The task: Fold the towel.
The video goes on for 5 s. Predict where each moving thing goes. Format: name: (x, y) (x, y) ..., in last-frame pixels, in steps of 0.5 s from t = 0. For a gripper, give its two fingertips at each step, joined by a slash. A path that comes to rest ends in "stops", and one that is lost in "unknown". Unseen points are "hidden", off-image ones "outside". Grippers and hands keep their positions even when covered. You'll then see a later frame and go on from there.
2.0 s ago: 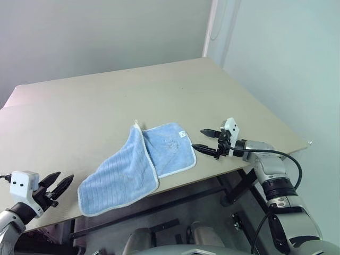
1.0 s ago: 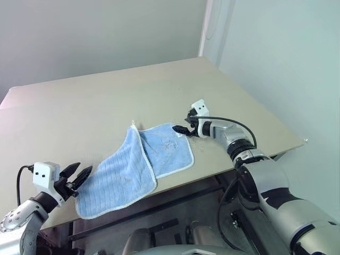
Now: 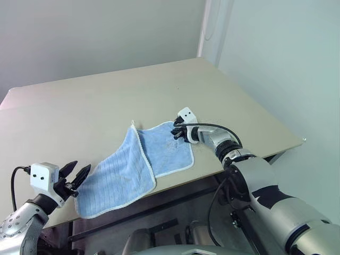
light blue towel: (132, 168) (134, 169) (133, 168) (133, 169) (133, 169) (133, 169) (134, 169) (134, 168) (134, 165) (134, 165) (143, 133)
left gripper: (78, 161)/(91, 164) (80, 158)/(92, 162) (82, 157)/(95, 161) (81, 157)/(94, 161) (88, 159)/(101, 165) (124, 160)/(138, 174) (143, 168)/(154, 183) (147, 179)/(151, 184) (129, 166)/(133, 170) (126, 168)/(129, 171) (81, 109)/(81, 110)
right gripper: (173, 128)/(171, 132) (181, 134)/(178, 138) (186, 130)/(178, 137) (183, 123)/(174, 129) (180, 126)/(176, 131) (179, 129)/(177, 131) (179, 129)/(178, 131) (180, 129)/(178, 131) (180, 129)/(178, 131) (180, 129)/(179, 130) (189, 94)/(188, 96)

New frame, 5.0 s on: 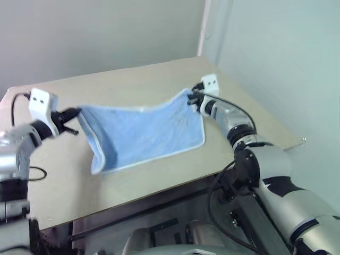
light blue towel: (143, 133) (137, 87) (139, 134) (141, 158) (144, 151) (144, 148) (146, 148) (145, 148) (142, 148) (148, 148) (170, 148)
left gripper: (81, 109)/(81, 110) (57, 78)/(58, 79) (61, 154)/(62, 155) (57, 181)/(58, 183) (81, 146)/(82, 148) (78, 137)/(90, 142) (81, 134)/(94, 143) (106, 150)/(116, 159) (113, 149)/(123, 159) (111, 149)/(122, 158) (107, 149)/(118, 157)
right gripper: (189, 94)/(188, 96) (195, 65)/(194, 66) (202, 119)/(201, 121) (214, 150)/(212, 151) (206, 138)/(205, 139) (206, 126)/(197, 130) (215, 129)/(212, 130) (210, 144)/(217, 151) (201, 140)/(208, 148) (208, 142)/(210, 144) (229, 141)/(230, 143)

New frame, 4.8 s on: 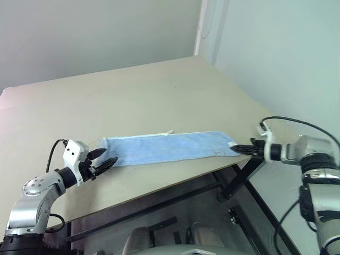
light blue towel: (167, 148) (175, 149) (166, 150) (164, 151) (164, 151) (164, 151) (164, 151) (162, 152) (151, 152) (137, 151) (142, 152)
left gripper: (107, 149)/(118, 157) (107, 148)/(118, 156) (108, 147)/(120, 156) (106, 147)/(118, 155) (109, 149)/(119, 156) (114, 153)/(123, 157) (120, 157)/(126, 158) (121, 161)/(124, 162) (106, 159)/(107, 160) (90, 150)/(91, 151) (111, 150)/(112, 151)
right gripper: (229, 148)/(231, 149) (227, 131)/(229, 133) (183, 146)/(182, 148) (180, 126)/(176, 134) (179, 121)/(173, 132) (179, 126)/(172, 138) (179, 130)/(171, 143) (182, 131)/(172, 143) (182, 124)/(173, 137) (183, 119)/(175, 131) (187, 122)/(179, 134)

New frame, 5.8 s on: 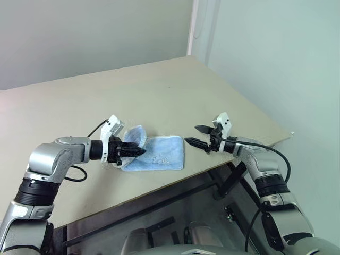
left gripper: (145, 150)/(146, 151) (154, 139)/(165, 155) (143, 128)/(154, 148) (140, 141)/(146, 156) (131, 145)/(134, 150) (120, 143)/(121, 145) (117, 151)/(120, 158) (114, 156)/(119, 169) (114, 157)/(118, 165) (116, 147)/(116, 150) (121, 131)/(122, 134)
right gripper: (194, 127)/(184, 139) (198, 129)/(186, 139) (199, 129)/(188, 139) (195, 126)/(184, 137) (198, 127)/(186, 138) stops

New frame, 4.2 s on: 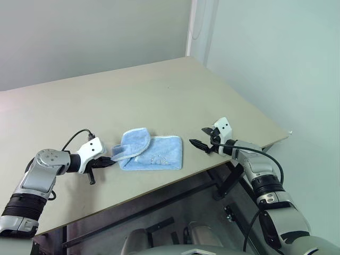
left gripper: (115, 160)/(116, 162) (116, 139)/(117, 142) (130, 132)/(130, 136) (144, 127)/(144, 140) (151, 122)/(153, 140) (154, 129)/(155, 143) (154, 134)/(154, 140) (153, 139)/(153, 141) (152, 146)/(152, 149) (154, 148)/(156, 156) (155, 142)/(159, 156)

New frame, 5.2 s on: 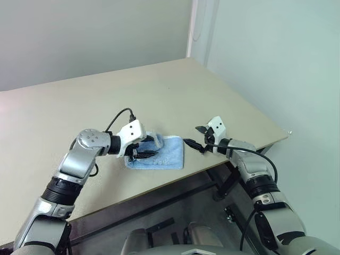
light blue towel: (154, 151) (154, 151) (154, 151) (154, 151) (154, 151) (155, 152) (157, 152) (159, 152) stops
left gripper: (154, 139)/(158, 153) (148, 140)/(151, 154) (155, 147)/(160, 161) (156, 144)/(160, 158) (156, 143)/(160, 157) (157, 145)/(158, 149) (167, 146)/(167, 152) (177, 155)/(177, 163) (169, 140)/(170, 154) (169, 135)/(172, 146) (173, 147)/(177, 155)
right gripper: (195, 127)/(183, 139) (195, 129)/(183, 140) (195, 129)/(184, 140) (197, 130)/(185, 141) (198, 130)/(185, 141) (195, 131)/(184, 144) (193, 133)/(183, 147) (195, 134)/(186, 148) (198, 135)/(188, 149) (200, 133)/(189, 146) (201, 132)/(190, 145)

